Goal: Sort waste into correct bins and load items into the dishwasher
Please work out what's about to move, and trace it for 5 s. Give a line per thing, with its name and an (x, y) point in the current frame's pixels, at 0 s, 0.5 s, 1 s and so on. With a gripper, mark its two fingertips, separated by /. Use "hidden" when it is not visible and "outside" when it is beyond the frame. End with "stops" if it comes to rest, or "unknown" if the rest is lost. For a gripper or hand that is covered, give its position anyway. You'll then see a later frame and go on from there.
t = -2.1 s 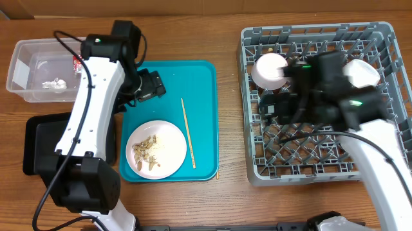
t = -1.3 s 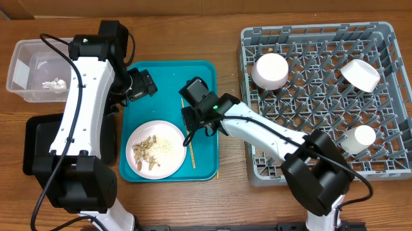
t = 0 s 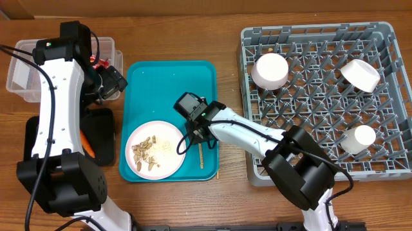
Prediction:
wooden chopstick: (198, 133) (205, 135) (252, 107) (261, 115) (256, 124) stops
shallow black bin: (70, 142) (70, 142) (70, 142) (70, 142) (70, 142) (70, 142) (70, 142) (70, 142) (65, 142) (59, 143) (59, 143)
orange carrot: (82, 140) (82, 140) (82, 140) (82, 140) (82, 140) hidden (82, 140) (82, 140) (78, 140) (73, 141) hidden
robot's left gripper: (93, 112)/(120, 91) (93, 113)/(120, 91) (93, 113)/(120, 91) (93, 113)/(120, 91) (102, 110)/(131, 92) (144, 108)/(146, 108) (134, 123)/(134, 122) (129, 131)/(129, 131) (114, 136)/(114, 136) (113, 133)/(113, 133) (113, 117)/(119, 114)
robot's right gripper: (198, 135)/(207, 133) (206, 137)/(207, 137) (253, 101)/(253, 101) (265, 121)/(265, 121) (258, 114)/(270, 113) (263, 108)/(267, 108) (263, 109)/(266, 108) (258, 109)/(262, 109) (246, 109)/(251, 108) (221, 126)/(230, 124) (221, 135)/(230, 134)

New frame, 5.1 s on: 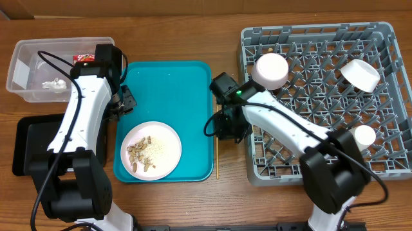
wooden chopstick: (217, 142) (217, 142) (217, 142) (217, 142) (219, 142) (221, 142) (223, 142) (235, 134) (250, 124) (265, 114) (262, 121)
robot's right gripper: (221, 138)/(230, 137) (221, 148)/(230, 147) (223, 152)/(232, 151) (220, 151)/(229, 151) (217, 148)/(225, 147) (219, 148)/(226, 147) (225, 147)/(225, 147) (223, 137)/(223, 137) (263, 107)/(263, 107) (266, 118)/(266, 118) (260, 117)/(265, 116)

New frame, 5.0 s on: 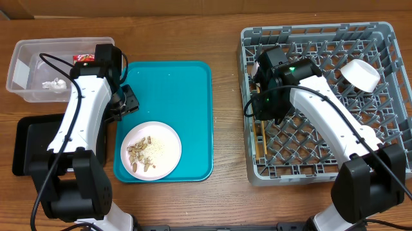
pale pink plate: (151, 151) (151, 151) (151, 151) (151, 151) (152, 151) (151, 145) (148, 134) (142, 129) (122, 127) (99, 124) (92, 122)
rice and peanut scraps: (146, 153) (146, 153) (146, 153) (147, 153) (148, 153) (147, 148) (144, 138) (138, 133) (118, 131) (96, 128) (88, 129)
robot's left gripper: (117, 118)/(130, 112) (145, 120)/(158, 115) (176, 143)/(192, 138) (175, 145)/(187, 141) (178, 145)/(183, 143) (178, 141)/(178, 141) (176, 123)/(177, 123) (170, 123)/(171, 123) (156, 117)/(156, 117) (125, 110)/(125, 110) (121, 105)/(121, 105)
robot's right gripper: (260, 117)/(265, 116) (283, 103)/(298, 104) (300, 102)/(317, 104) stops

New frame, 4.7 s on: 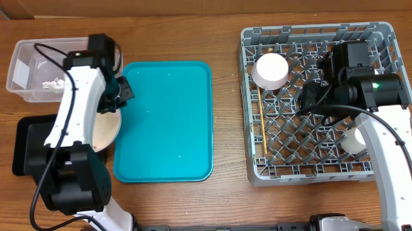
pale pink plate: (91, 123) (92, 122) (94, 121) (93, 119) (88, 120) (85, 123) (118, 113) (151, 104) (175, 103) (185, 113) (182, 115)
rice and peanut scraps: (88, 127) (88, 131) (88, 135) (88, 137) (88, 138) (88, 137) (88, 137) (88, 137) (88, 137) (88, 137) hidden
robot's left gripper: (120, 106)/(120, 106) (119, 105)/(119, 105) (106, 104)/(106, 103) (90, 101)/(90, 101) (86, 102)/(86, 102) (74, 105)/(74, 105) (75, 105)/(75, 105) (144, 91)/(144, 91) (213, 107)/(213, 107) (210, 111)/(216, 111) (160, 88)/(170, 86)
robot's right gripper: (299, 103)/(316, 106) (299, 104)/(316, 106) (299, 104)/(316, 106) (299, 104)/(316, 106) (299, 104)/(316, 106) (299, 104)/(316, 106) (299, 104)/(316, 106) (299, 104)/(316, 107) (299, 104)/(316, 107) (299, 105)/(316, 107) (285, 102)/(302, 103)

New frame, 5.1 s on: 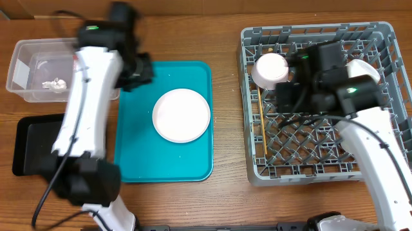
pale pink plate: (181, 116) (181, 116) (181, 116) (181, 116) (180, 116) (178, 116) (177, 113) (188, 98) (295, 35) (375, 44) (351, 59)
robot's left gripper: (139, 86)/(149, 82) (97, 91)/(113, 81) stops
robot's right gripper: (269, 101)/(286, 100) (203, 108)/(218, 102) (201, 122)/(213, 117) (203, 122)/(213, 119) (202, 124)/(212, 121) (197, 127)/(207, 124) (198, 123)/(200, 123) (213, 108)/(213, 108) (340, 42)/(341, 42) (378, 57)/(379, 57) (352, 69)/(353, 69)

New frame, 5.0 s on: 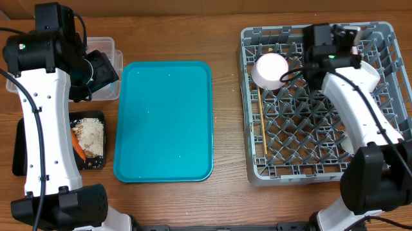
pale pink plate: (351, 59) (327, 62) (333, 65) (329, 66) (326, 66) (319, 67) (312, 67) stops
robot's left gripper: (94, 91)/(115, 78) (94, 91)/(115, 78) (94, 91)/(115, 78) (94, 92)/(115, 79) (94, 92)/(115, 80) (94, 93)/(115, 80) (94, 93)/(115, 80) (100, 85)/(126, 72) (125, 104)/(160, 98) (119, 112)/(155, 107) (115, 145)/(150, 140)
robot's right gripper: (352, 69)/(353, 69) (312, 81)/(330, 80) (376, 71)/(376, 71) (367, 70)/(367, 70) (341, 68)/(341, 68) (331, 72)/(331, 72) (326, 78)/(326, 78) (307, 67)/(316, 67) (272, 85)/(301, 84) (293, 92)/(323, 96) (303, 118)/(336, 122)

